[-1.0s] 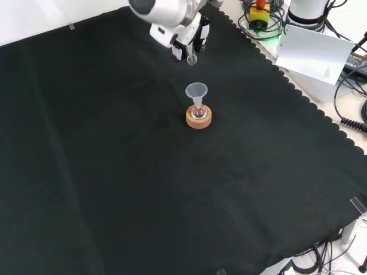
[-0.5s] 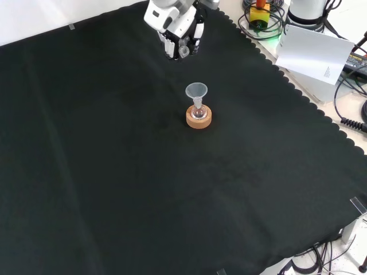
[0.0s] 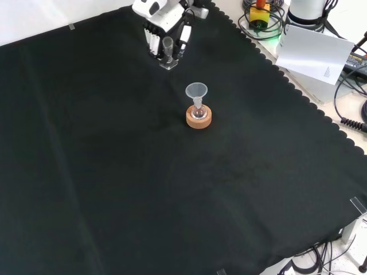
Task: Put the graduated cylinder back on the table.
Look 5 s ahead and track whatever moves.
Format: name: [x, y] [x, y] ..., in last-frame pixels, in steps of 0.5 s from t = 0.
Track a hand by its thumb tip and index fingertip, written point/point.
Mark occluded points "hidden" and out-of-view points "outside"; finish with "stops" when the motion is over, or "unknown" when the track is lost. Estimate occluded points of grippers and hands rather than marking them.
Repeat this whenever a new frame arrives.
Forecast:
clear graduated cylinder: [168, 54] [156, 62] [151, 69] [151, 76] [149, 80] [149, 81] stops
white robot hand: [175, 58]/[162, 59] [162, 68]/[151, 68] [157, 75]/[146, 74] [158, 83]/[146, 81] [155, 87]/[144, 85] [154, 88]/[143, 87] [155, 89]/[144, 89] [156, 88]/[140, 90] [156, 84]/[133, 87] [153, 74]/[123, 74] [151, 58]/[114, 52]

